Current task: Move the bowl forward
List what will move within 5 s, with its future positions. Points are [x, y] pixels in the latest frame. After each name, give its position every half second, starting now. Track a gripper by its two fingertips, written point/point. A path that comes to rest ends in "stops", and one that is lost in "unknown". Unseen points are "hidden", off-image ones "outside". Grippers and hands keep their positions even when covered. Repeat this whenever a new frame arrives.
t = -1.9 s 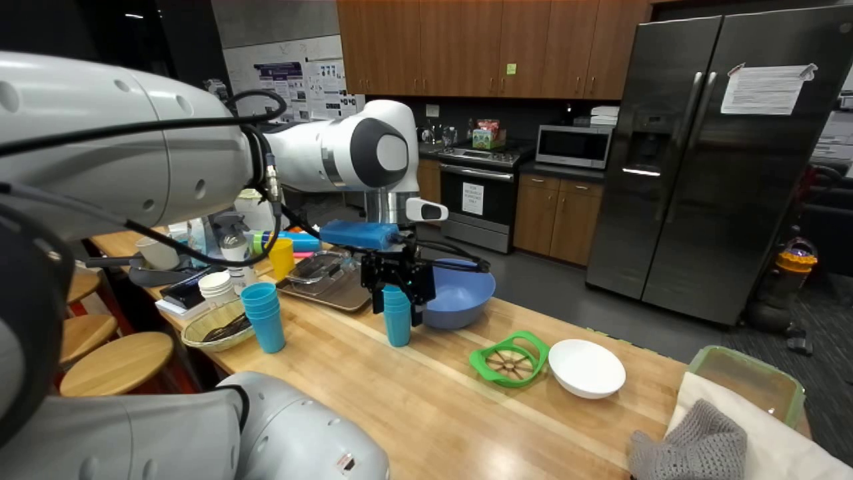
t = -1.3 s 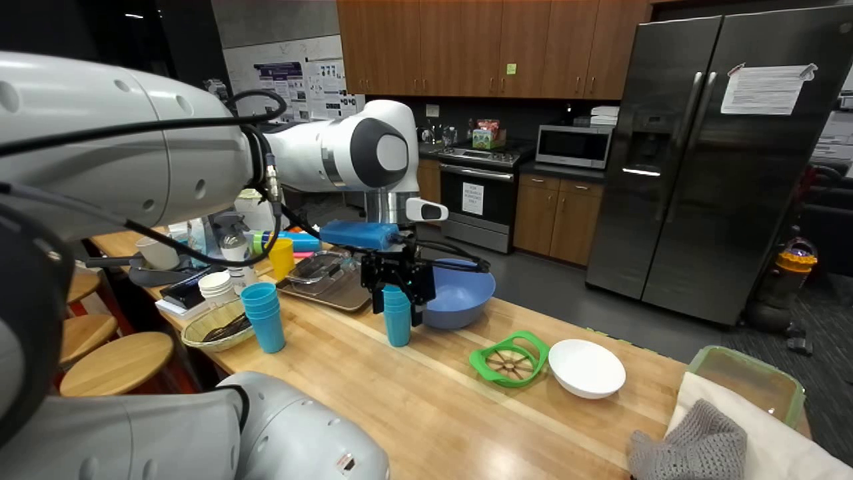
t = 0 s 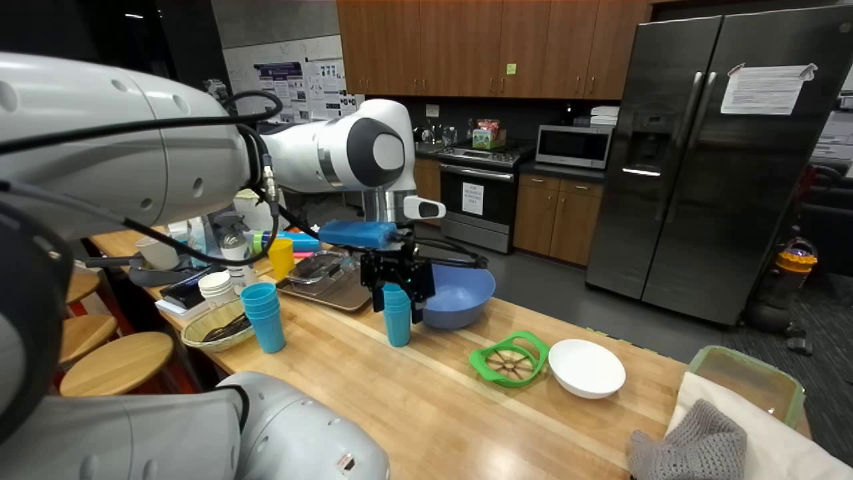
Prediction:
gripper: [417, 324]/[381, 313] [421, 293]/[386, 290] [413, 263]/[379, 264] [401, 261]/[369, 263] [395, 269]/[363, 270] stops

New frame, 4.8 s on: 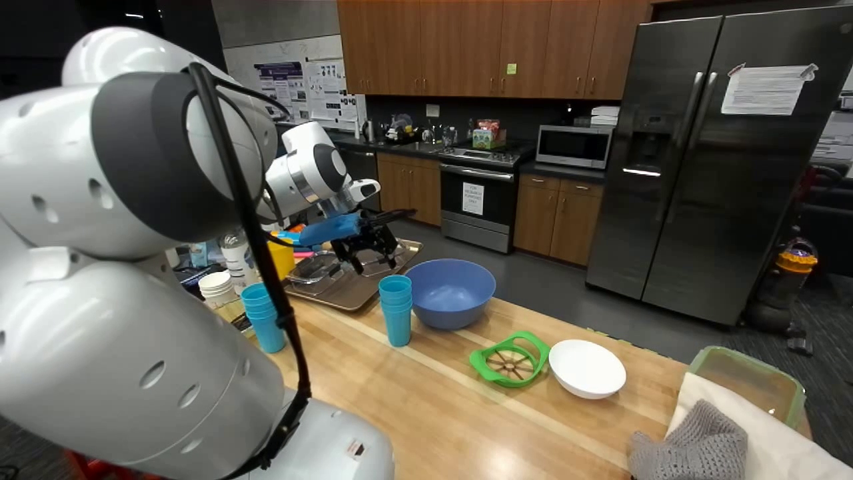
gripper: [394, 268]/[364, 273] [393, 266]/[362, 271] [393, 266]/[363, 271] [393, 266]/[363, 271] [393, 267]/[363, 272] [393, 267]/[363, 272] [393, 267]/[363, 272] [393, 262]/[363, 268] [391, 246]/[362, 256] [384, 241]/[357, 254] [394, 253]/[368, 266]

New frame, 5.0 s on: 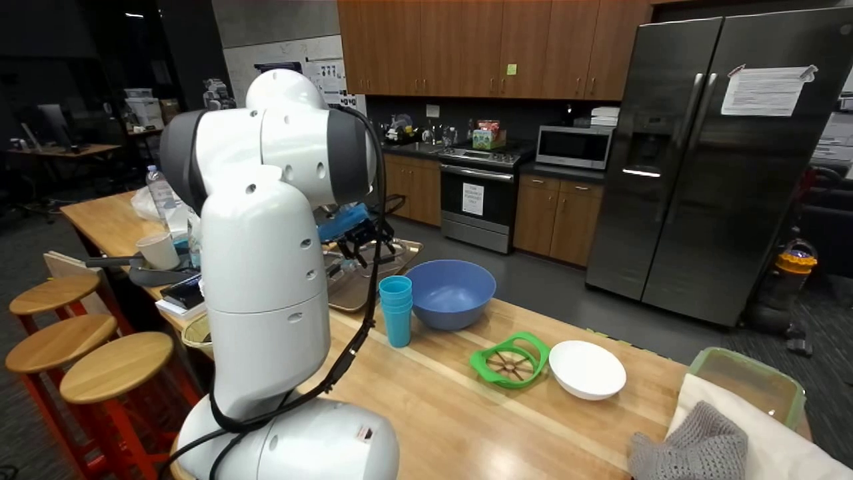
large blue bowl: [449, 293] [449, 293] [449, 293] [449, 293] [449, 293] [451, 294] [448, 290] [450, 282] [454, 271] [459, 277] [461, 293]
gripper: [394, 253]/[368, 266] [404, 260]/[379, 272] [409, 265]/[387, 278] [416, 273]/[393, 286] [424, 282]/[402, 294] [420, 293]/[412, 298] [413, 297]/[413, 297] [413, 289]/[413, 289] [417, 279]/[417, 279] [421, 285]/[421, 285] [421, 296]/[421, 296]

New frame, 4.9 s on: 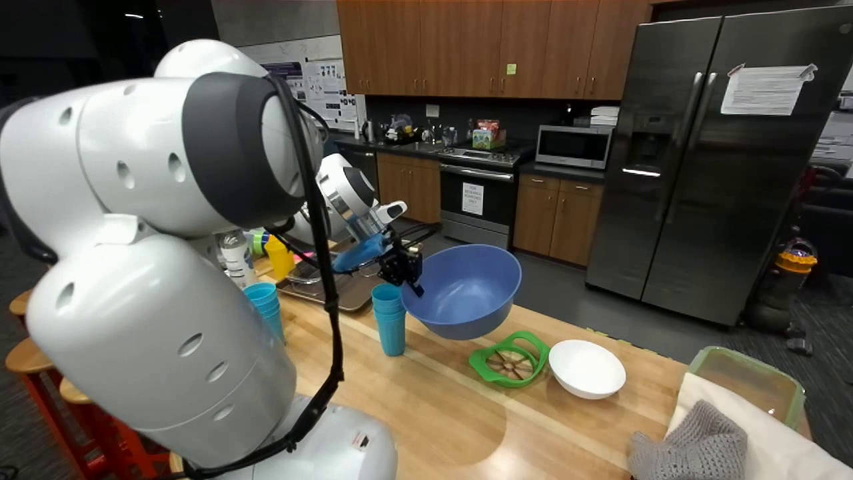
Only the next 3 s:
large blue bowl: [461, 291] [461, 311] [460, 335] [457, 342] [449, 349] [439, 357] [432, 363]
stack of teal cups: [389, 319] [388, 317] [382, 315] [377, 331] [376, 337] stops
gripper: [421, 295]/[421, 295] [421, 307]/[421, 307] [418, 328]/[418, 328] [417, 336]/[417, 336] [401, 343]/[401, 343] [388, 351]/[388, 351] [389, 349]/[387, 349]

